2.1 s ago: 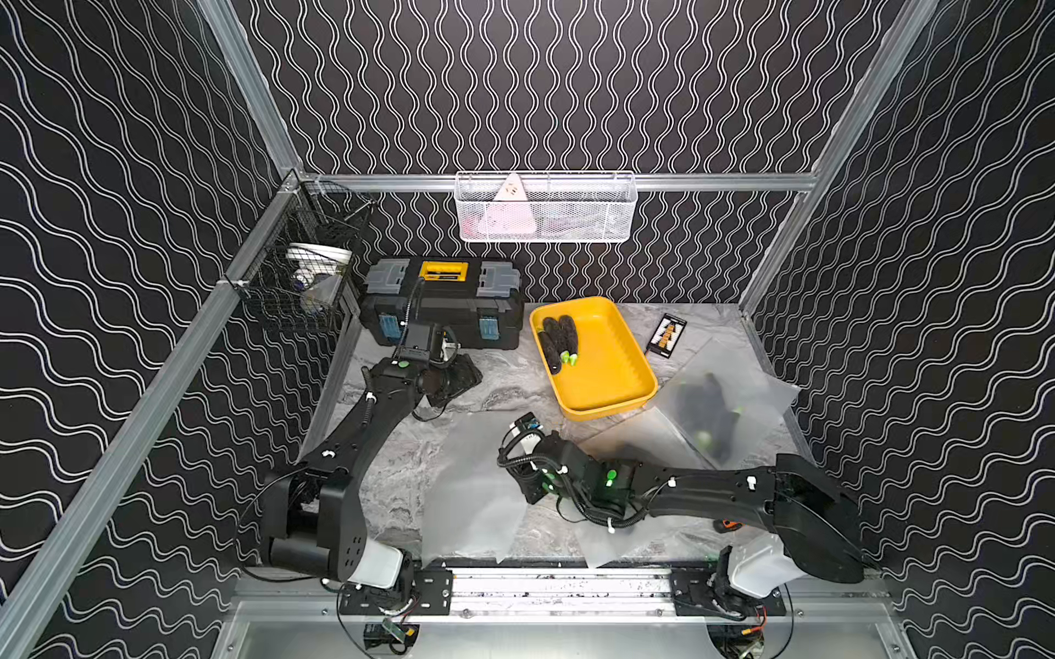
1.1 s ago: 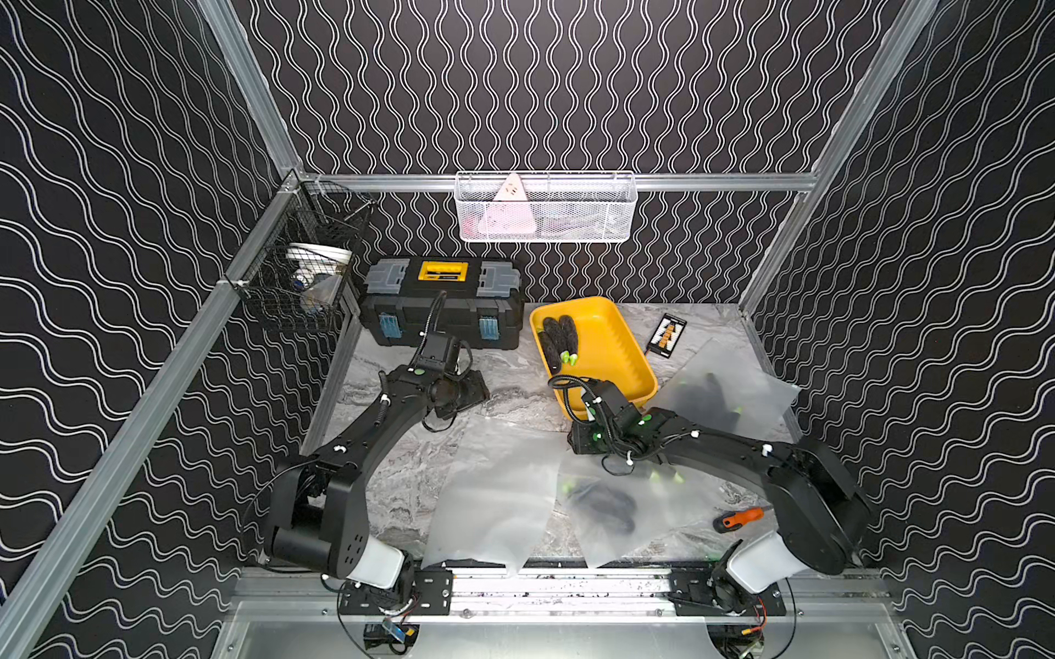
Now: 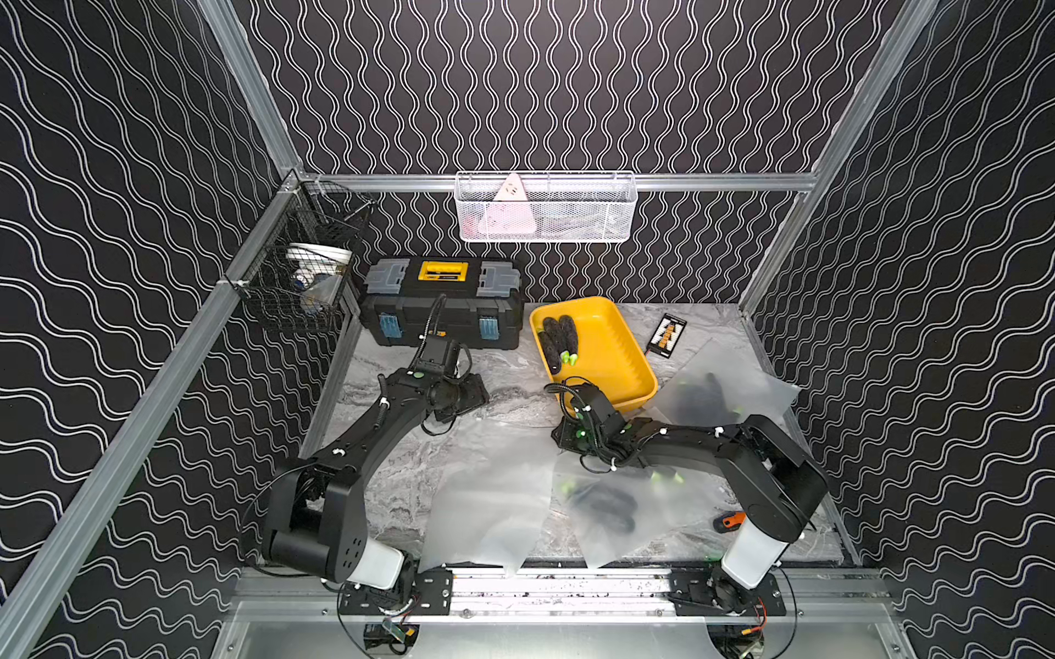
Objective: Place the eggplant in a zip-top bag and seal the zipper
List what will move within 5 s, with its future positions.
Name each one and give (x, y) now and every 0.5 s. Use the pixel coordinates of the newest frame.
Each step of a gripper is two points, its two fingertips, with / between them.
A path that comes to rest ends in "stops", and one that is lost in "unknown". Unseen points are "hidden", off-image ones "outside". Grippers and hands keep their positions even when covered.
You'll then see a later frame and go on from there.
translucent zip-top bag: (491, 493) (495, 482) (519, 459) stops
robot's left gripper: (465, 407)/(489, 396) (459, 401)/(483, 389) (471, 390)/(495, 378) (503, 432)/(527, 421) (520, 432)/(541, 418) (523, 439)/(541, 425) (524, 438)/(542, 423) (522, 437)/(540, 422) (523, 436)/(541, 421) (531, 436)/(548, 420) (542, 427)/(552, 416)
robot's right gripper: (552, 434)/(559, 436) (544, 409)/(545, 409) (560, 408)/(560, 408) (563, 460)/(563, 460) (568, 451)/(569, 451) stops

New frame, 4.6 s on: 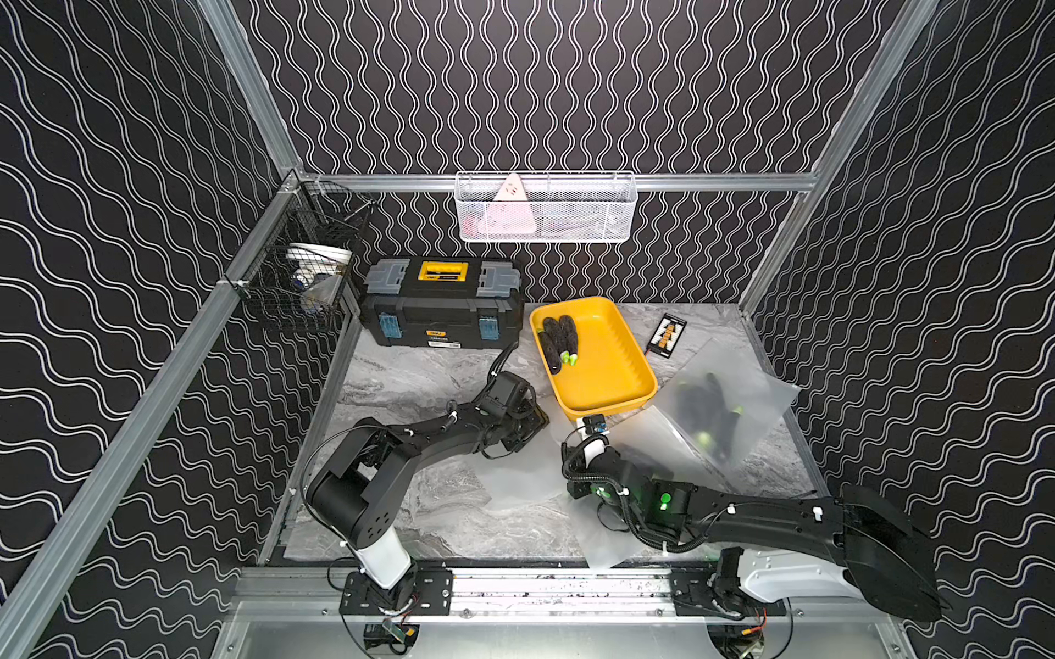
translucent zip-top bag: (526, 458) (523, 458) (519, 456) (503, 434) (493, 426) (488, 448) (486, 450) (475, 446) stops
robot's left gripper: (533, 435)/(550, 419) (544, 427)/(554, 416) (554, 415)/(555, 414) (531, 357)/(532, 357) (543, 398)/(544, 398) (540, 416)/(541, 416) (541, 416)/(543, 416) (514, 404)/(515, 404) (510, 413)/(511, 413) (519, 414)/(520, 414) (525, 419)/(526, 419)
robot's right gripper: (567, 450)/(568, 450) (562, 448)/(563, 448) (558, 446)/(560, 446) (554, 432)/(578, 423) (583, 396)/(607, 398) (566, 404)/(586, 412) (549, 408)/(565, 416) (538, 415)/(539, 416) (525, 398)/(536, 403) (572, 353)/(588, 360) (577, 342)/(593, 348)

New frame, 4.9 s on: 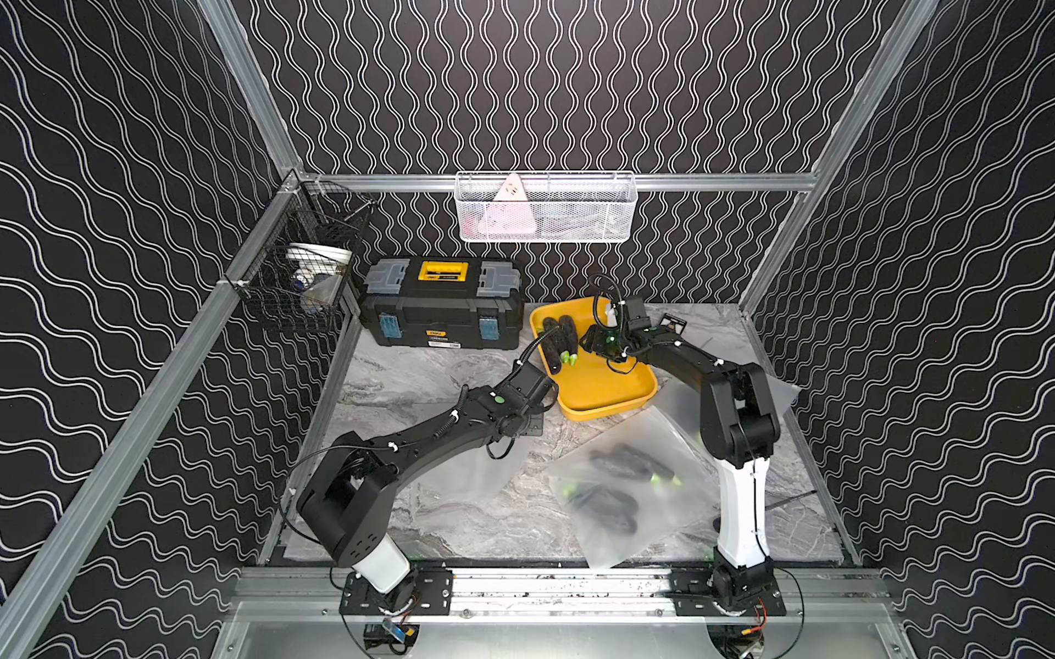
dark eggplant with green stem: (569, 338) (569, 338) (569, 338) (576, 360) (566, 421) (562, 454) (546, 454) (525, 449) (515, 452) (499, 461) (493, 465)
robot's right gripper: (579, 342)/(596, 348) (570, 343)/(584, 348) (568, 344)/(575, 346) (581, 359)/(588, 361) (561, 436)/(568, 437) (562, 458)/(570, 458) (536, 438)/(550, 441) (553, 455)/(560, 456) (525, 461)/(530, 462) (533, 404)/(545, 408) (565, 361)/(581, 366)

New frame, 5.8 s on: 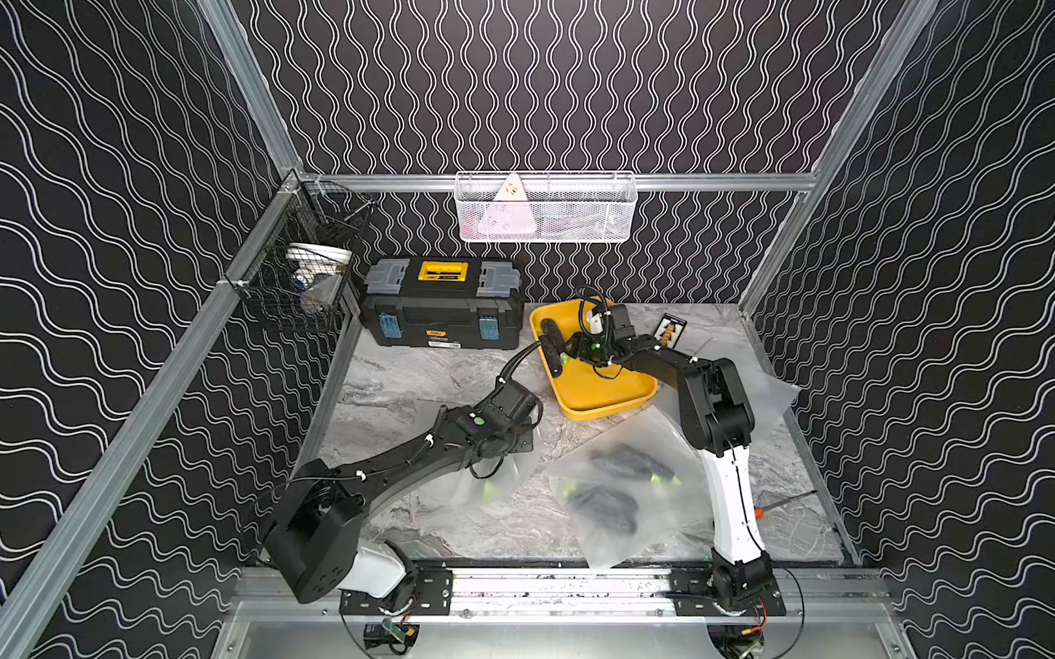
dark eggplant with green stem: (556, 338) (560, 333) (563, 343) (558, 410) (549, 457) (528, 450) (504, 460) stops
dark eggplant with green stem: (549, 353) (549, 353) (549, 353) (549, 353) (549, 353) (549, 353) (549, 353) (549, 353) (549, 353) (552, 353) (580, 372)
robot's right gripper: (562, 347)/(576, 353) (558, 350)/(565, 352) (568, 339)/(573, 341) (566, 429)/(572, 429) (554, 472)/(561, 473) (526, 454)/(540, 457) (544, 405)/(559, 410) (562, 370)/(579, 373) (549, 365)/(565, 367) (552, 366)/(561, 367) (581, 392)/(591, 394)

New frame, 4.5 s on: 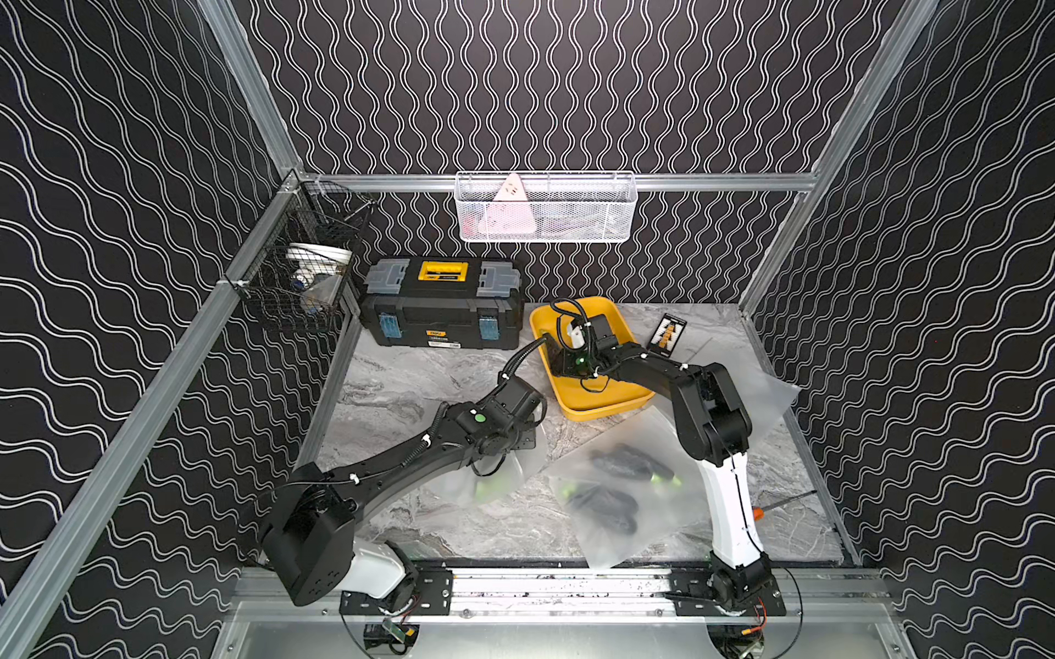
translucent zip-top bag: (476, 453) (476, 453) (478, 450) (481, 450) (483, 453) (490, 451) (499, 447) (504, 428) (498, 440) (495, 446) (496, 450)
dark eggplant with green stem: (486, 470) (486, 468) (490, 465) (493, 466) (493, 470) (496, 471) (503, 471) hidden hidden hidden (504, 451)
dark eggplant with green stem: (552, 353) (580, 372) (557, 449) (540, 453) (526, 444) (522, 441) (525, 435) (530, 430) (526, 442) (526, 448) (526, 458)
robot's left gripper: (519, 430)/(520, 430) (518, 426)/(519, 426) (520, 421)/(521, 421) (529, 439)/(530, 439) (525, 431)/(526, 431) (523, 428)/(524, 428) (525, 429)/(541, 427) (496, 364)/(520, 357) (499, 372)/(523, 365) (512, 373)/(514, 372) (514, 378)/(515, 378)
robot's right gripper: (552, 366)/(561, 367) (581, 392)/(591, 394) (565, 477)/(575, 477) (543, 467)/(554, 469) (523, 444)/(541, 448) (540, 432)/(558, 432) (539, 413)/(539, 413) (530, 401)/(530, 401) (523, 411)/(523, 411) (518, 415)/(518, 415) (518, 403)/(528, 397)

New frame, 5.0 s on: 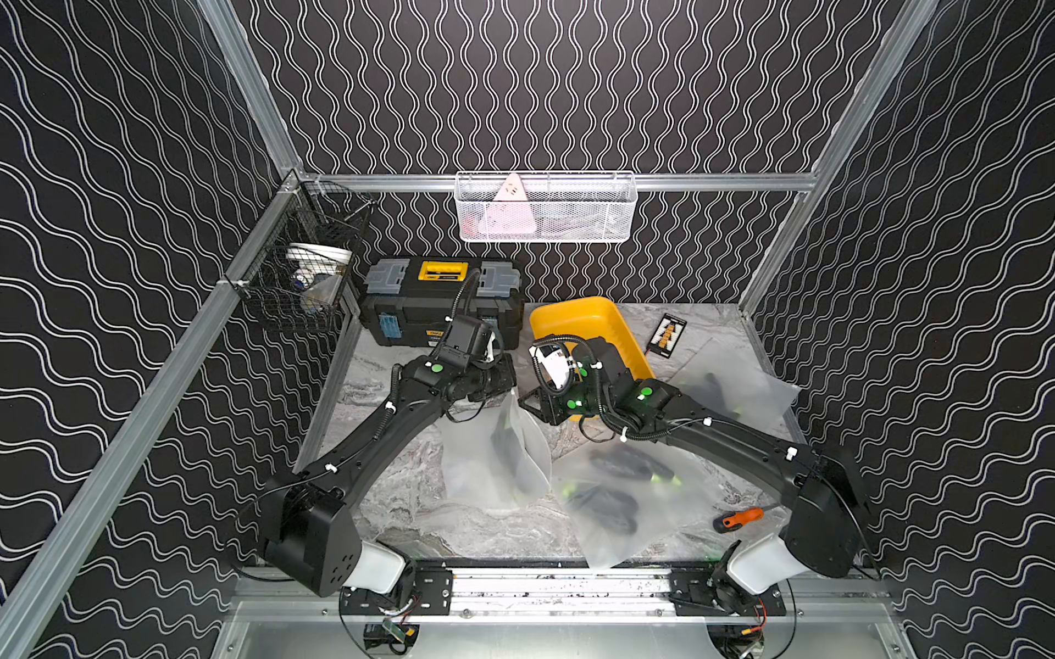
dark eggplant with green stem: (504, 451) (507, 455) (508, 456) (508, 457) (512, 458) (518, 460) (517, 461) (509, 459) (509, 467) (502, 470) (493, 470)
robot's left gripper: (514, 378)/(515, 378) (516, 382)/(517, 382) (515, 383)/(516, 383) (517, 384)/(517, 383) (513, 384)/(514, 383) (497, 383)/(497, 382) (487, 383)/(487, 382) (490, 381)/(491, 381) (509, 380)/(510, 380) (515, 396)/(517, 396) (491, 391)/(492, 391)
robot's right gripper: (518, 403)/(528, 397) (509, 404)/(520, 398) (510, 395)/(522, 391) (514, 394)/(516, 393) (518, 399)/(520, 398) (530, 417)/(532, 417) (554, 447)/(556, 446) (548, 452)/(561, 447) (584, 404)/(605, 405) (599, 403)/(618, 408) (601, 408)/(618, 413)

